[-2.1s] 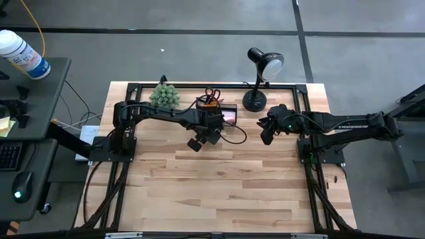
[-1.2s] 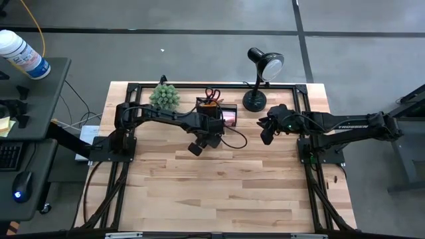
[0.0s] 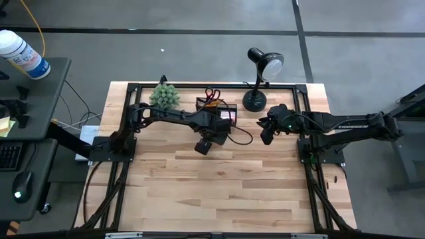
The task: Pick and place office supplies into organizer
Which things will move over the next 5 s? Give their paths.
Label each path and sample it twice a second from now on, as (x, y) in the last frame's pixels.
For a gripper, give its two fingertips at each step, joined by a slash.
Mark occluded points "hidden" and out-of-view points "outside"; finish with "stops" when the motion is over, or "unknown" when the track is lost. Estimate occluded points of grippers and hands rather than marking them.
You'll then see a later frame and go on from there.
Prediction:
robot's left gripper: (213, 135)/(209, 142) (209, 137)/(206, 141) (212, 130)/(212, 130) (211, 114)/(211, 114) (211, 113)/(211, 114) (212, 111)/(211, 115) (214, 113)/(213, 117) (226, 114)/(225, 117) (211, 114)/(211, 115) (184, 107)/(184, 107) (165, 110)/(165, 110)

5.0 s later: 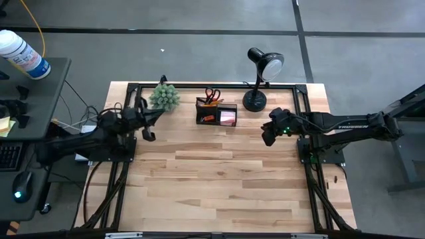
robot's left gripper: (165, 110)/(165, 110) (158, 113)/(158, 113) (160, 120)/(160, 120) (166, 131)/(166, 131) (168, 135)/(168, 135) stops
robot's right gripper: (261, 128)/(262, 126) (258, 127)/(260, 125) (257, 126)/(259, 124) (258, 125)/(260, 122) (255, 136)/(255, 134) (269, 131)/(270, 128) (273, 125)/(273, 121) (268, 125)/(268, 122) stops

